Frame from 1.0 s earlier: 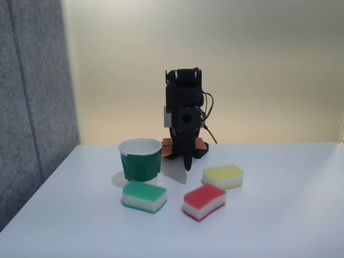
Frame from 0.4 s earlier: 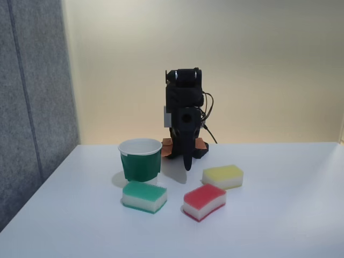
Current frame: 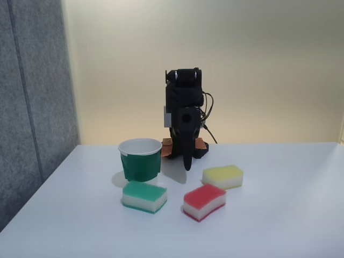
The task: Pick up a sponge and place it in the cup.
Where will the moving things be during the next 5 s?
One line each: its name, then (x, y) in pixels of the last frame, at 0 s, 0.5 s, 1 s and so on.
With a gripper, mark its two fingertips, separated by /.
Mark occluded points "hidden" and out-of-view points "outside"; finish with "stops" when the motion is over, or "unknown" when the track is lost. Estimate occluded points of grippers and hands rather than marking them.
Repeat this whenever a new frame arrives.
red and white sponge: (204, 202) (204, 202) (204, 202) (204, 202) (204, 202) (204, 202) (204, 202) (203, 202) (204, 201) (208, 191) (192, 142)
black robot gripper: (188, 170)/(188, 168) (187, 170)/(187, 168) (188, 157)/(187, 155) (193, 143)/(192, 141) (209, 142)/(207, 140) (218, 181)/(216, 179) (217, 187)/(204, 183) (217, 193)/(193, 187) (218, 199)/(194, 190) (216, 193)/(203, 184) (200, 146)/(195, 140)

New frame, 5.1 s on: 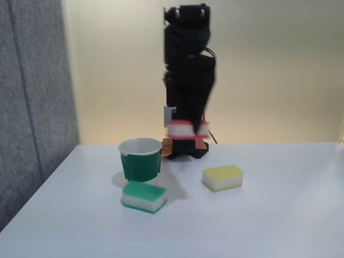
red and white sponge: (188, 130) (146, 109) (150, 125) (142, 140) (140, 142) stops
black robot gripper: (196, 134)/(192, 130) (152, 114)/(147, 110) (156, 130)/(150, 125) (152, 132)/(137, 128) (153, 112)/(142, 109) (183, 89)/(181, 87) (207, 115)/(206, 113) (185, 149)/(185, 147) (183, 167)/(183, 164) (182, 172)/(182, 169) (184, 170)/(184, 168)

